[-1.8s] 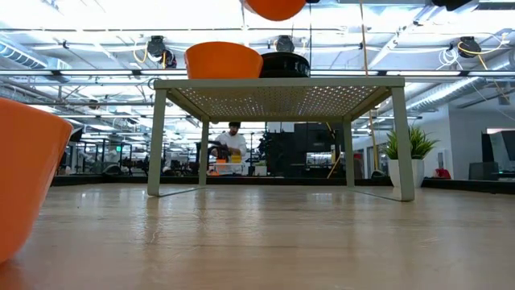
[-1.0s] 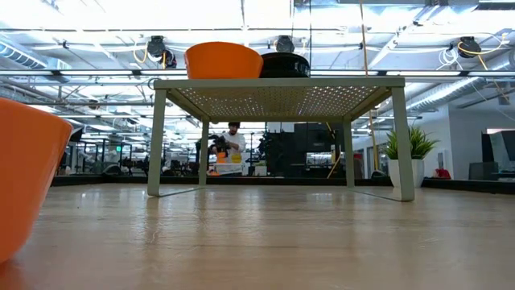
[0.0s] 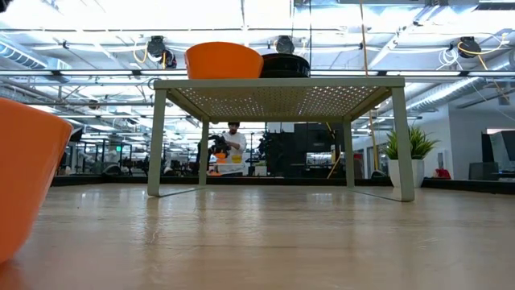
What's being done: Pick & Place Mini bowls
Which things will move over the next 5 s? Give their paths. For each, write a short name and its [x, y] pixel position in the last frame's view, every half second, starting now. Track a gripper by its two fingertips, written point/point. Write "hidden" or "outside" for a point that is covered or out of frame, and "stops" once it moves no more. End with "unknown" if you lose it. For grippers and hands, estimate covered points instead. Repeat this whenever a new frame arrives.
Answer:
orange bowl: hidden hidden hidden hidden hidden hidden hidden hidden hidden [213, 25] [220, 38]
robot's left gripper: outside outside outside outside outside outside outside outside outside [189, 31]/[189, 31] [195, 43]/[196, 43]
robot's right gripper: outside outside outside/[424, 16] [436, 60]/[418, 69] stops

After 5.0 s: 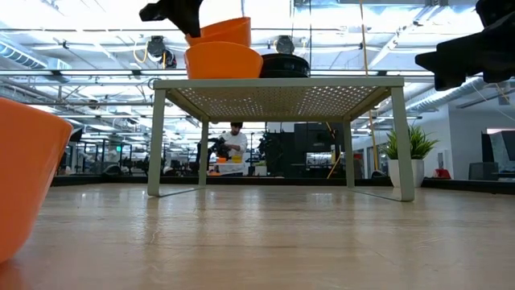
orange bowl: [220, 38] [218, 31] [216, 24] [215, 23] [216, 26] [215, 44] [216, 55] stops
orange bowl: [224, 61] [224, 61] [224, 61] [224, 61] [224, 61] [221, 62] [212, 63] [214, 62] stops
robot's left gripper: [195, 43]/[196, 43] [195, 39]/[195, 39] [194, 34]/[194, 33] [193, 32]/[193, 32] [193, 33]/[193, 32] [192, 46]/[192, 45] [198, 47]/[200, 45] [198, 45]/[199, 43] [195, 48]/[202, 40] [201, 28]/[212, 11] outside

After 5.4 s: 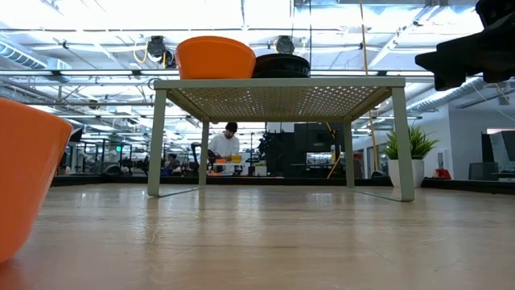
orange bowl: [20, 176] [20, 176] [20, 176] [20, 176] [21, 176] [25, 178] [30, 181] [33, 181] stops
robot's left gripper: outside outside outside [4, 27]/outside [22, 76]/outside [5, 90]/outside outside [21, 202]/[2, 203] [42, 85]/[39, 83] [72, 111]/[52, 98] [45, 156]/[17, 152]

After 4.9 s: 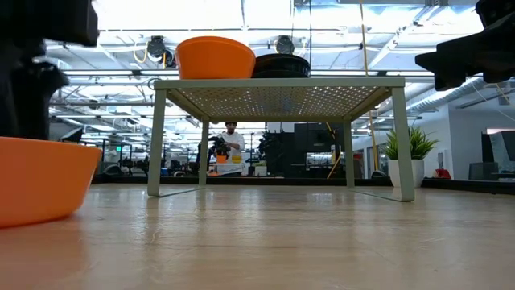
orange bowl: [35, 180] [35, 180] [35, 180] [33, 180] [28, 180] [28, 180] [29, 151] [69, 30] [195, 3] [217, 53] [220, 45]
robot's left gripper: [51, 144]/[23, 139] [32, 163]/[4, 157] [18, 166]/outside [6, 168]/outside outside outside outside [69, 44]/[69, 43] outside [199, 67]/[199, 67] [201, 56]/[203, 53]

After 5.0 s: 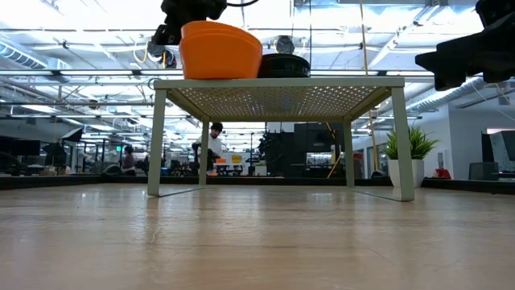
robot's left gripper: [201, 56]/[203, 53] [205, 37]/[207, 34] outside outside [113, 35]/[108, 32] [111, 59]/[106, 56] [117, 64]/[113, 61] stops

